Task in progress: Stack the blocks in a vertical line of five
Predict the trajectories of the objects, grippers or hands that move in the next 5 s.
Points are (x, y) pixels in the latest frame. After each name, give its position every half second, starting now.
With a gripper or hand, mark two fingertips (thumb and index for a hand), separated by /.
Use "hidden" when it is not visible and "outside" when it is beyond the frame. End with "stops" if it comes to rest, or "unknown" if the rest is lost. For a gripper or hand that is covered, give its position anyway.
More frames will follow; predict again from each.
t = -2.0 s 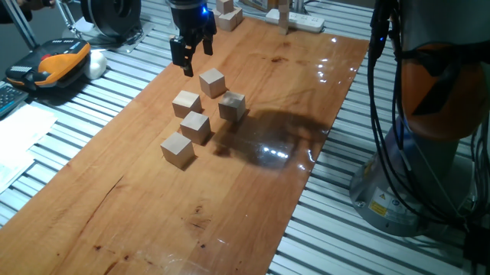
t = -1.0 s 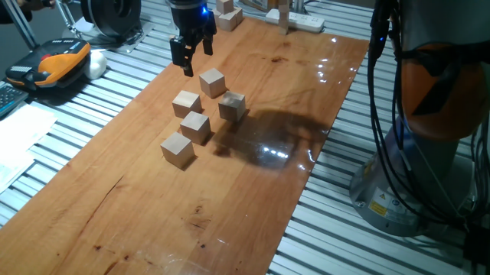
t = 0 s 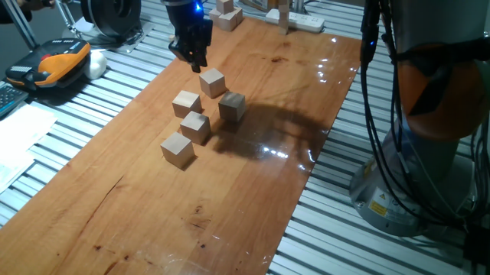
human hand: (44, 2)/(51, 4) (44, 2)/(51, 4) (44, 2)/(51, 4) (43, 2)/(49, 5) (42, 4)/(49, 8) (42, 6)/(49, 11) (42, 8)/(49, 14) (43, 10)/(50, 17) stops
gripper: (196, 71)/(204, 64) (200, 68)/(200, 68) (199, 68)/(199, 68) (196, 70)/(196, 70) (193, 76)/(193, 76) (190, 82)/(190, 82) (187, 89)/(187, 89) (185, 97)/(185, 97) (185, 104)/(185, 104) stops

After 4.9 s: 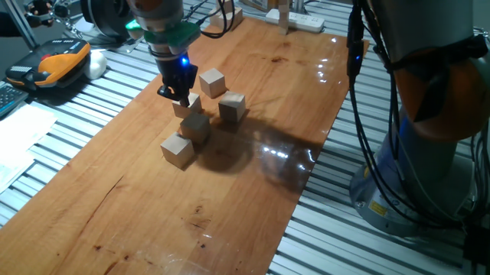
gripper: (185, 104)/(185, 104) (182, 102)/(182, 102) (182, 102)/(182, 102) (182, 102)/(182, 102) (182, 102)/(182, 102) (183, 102)/(183, 102) (183, 102)/(183, 102) (181, 105)/(181, 105) (180, 112)/(180, 112) (178, 116)/(181, 113) (174, 119)/(183, 110)

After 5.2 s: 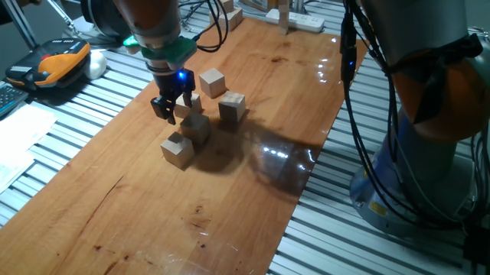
wooden cube: (195, 128) (195, 128) (195, 128) (195, 128) (195, 128) (195, 128) (195, 128) (195, 128) (194, 124) (192, 116) (190, 108)
gripper: (173, 121)/(186, 107) (177, 121)/(189, 104) (177, 121)/(191, 105) (181, 124)/(195, 108) (184, 127)/(197, 110) (185, 129)/(198, 113) (186, 130)/(199, 114) (188, 130)/(198, 116) (188, 128)/(198, 115) (187, 119)/(197, 106) (184, 106)/(194, 93)

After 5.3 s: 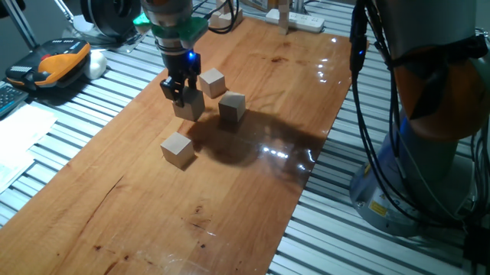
wooden cube: (188, 103) (187, 100) (187, 99) (187, 99) (187, 99) (187, 99) (187, 99) (188, 99) (186, 98) (184, 96) (182, 95)
gripper: (181, 104)/(193, 92) (179, 100)/(191, 88) (179, 99)/(190, 87) (179, 99)/(190, 87) (179, 99)/(190, 88) (178, 99)/(190, 88) (179, 99)/(190, 87) (179, 99)/(190, 87) (179, 99)/(190, 87) (177, 97)/(188, 86) (174, 94)/(185, 82)

